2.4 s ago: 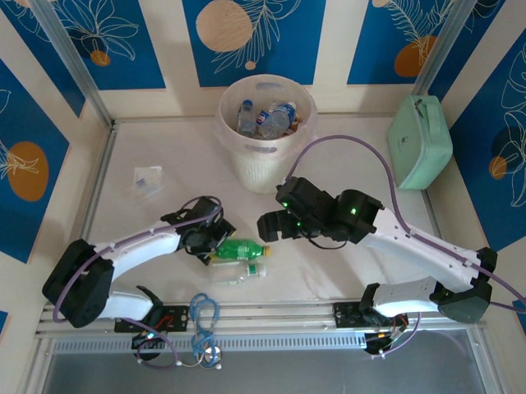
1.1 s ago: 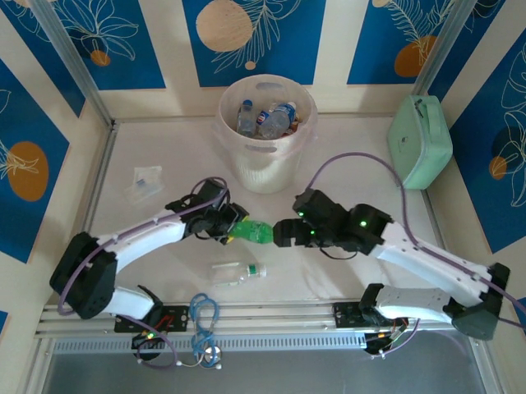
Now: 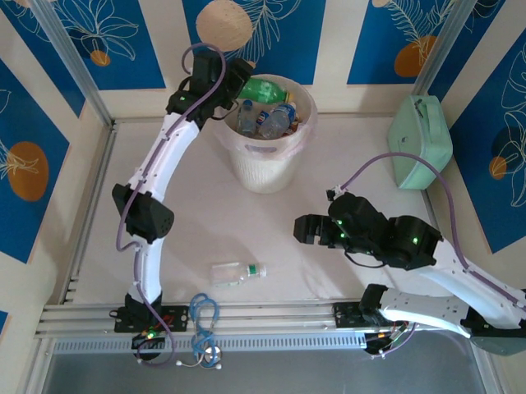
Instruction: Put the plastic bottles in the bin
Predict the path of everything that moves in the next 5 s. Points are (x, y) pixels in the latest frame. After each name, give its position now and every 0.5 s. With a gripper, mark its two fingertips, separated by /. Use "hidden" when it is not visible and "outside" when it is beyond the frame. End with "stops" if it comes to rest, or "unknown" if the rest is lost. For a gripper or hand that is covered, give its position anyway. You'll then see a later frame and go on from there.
robot's left gripper: (236, 86)/(248, 66) (215, 77)/(232, 54) (143, 185)/(164, 165) (154, 226)/(174, 206) (157, 226)/(175, 207) (158, 225)/(176, 206) (160, 211)/(177, 193) (167, 208)/(185, 191) (169, 211)/(186, 194) (163, 214)/(185, 194) (162, 215)/(183, 197)
robot's right gripper: (304, 213)/(332, 218) (285, 223)/(315, 222) (233, 251)/(259, 235) (219, 277)/(236, 251) (224, 275)/(240, 250) (230, 263)/(242, 246) (227, 143)/(250, 140) (244, 94)/(264, 100) (208, 162)/(237, 154) (236, 247)/(264, 235) (227, 259)/(248, 248)

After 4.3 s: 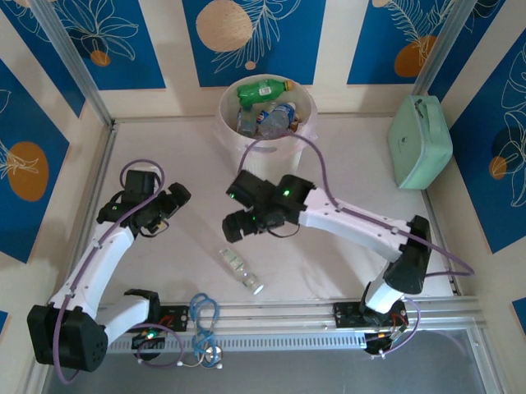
clear plastic bottle with white cap: (240, 270) (240, 267) (241, 263) (224, 214) (247, 109) (252, 96) (259, 108) (265, 118) stops
robot's left gripper: (163, 214)/(185, 194) (163, 214)/(184, 195) (163, 216)/(183, 198) (165, 215)/(184, 198) (170, 210)/(189, 194) (171, 211)/(191, 195) (173, 212)/(192, 196) (174, 210)/(194, 195) (160, 164)/(188, 155) (145, 187)/(177, 185) (138, 191)/(168, 186)
robot's right gripper: (236, 221)/(265, 211) (229, 258)/(253, 245) (232, 257)/(245, 249) (216, 193)/(232, 188) (252, 94)/(267, 97) (257, 81)/(272, 84) (249, 88)/(276, 89) (246, 93)/(273, 92) (279, 138)/(313, 135) (357, 223)/(387, 236) (363, 203)/(392, 212)

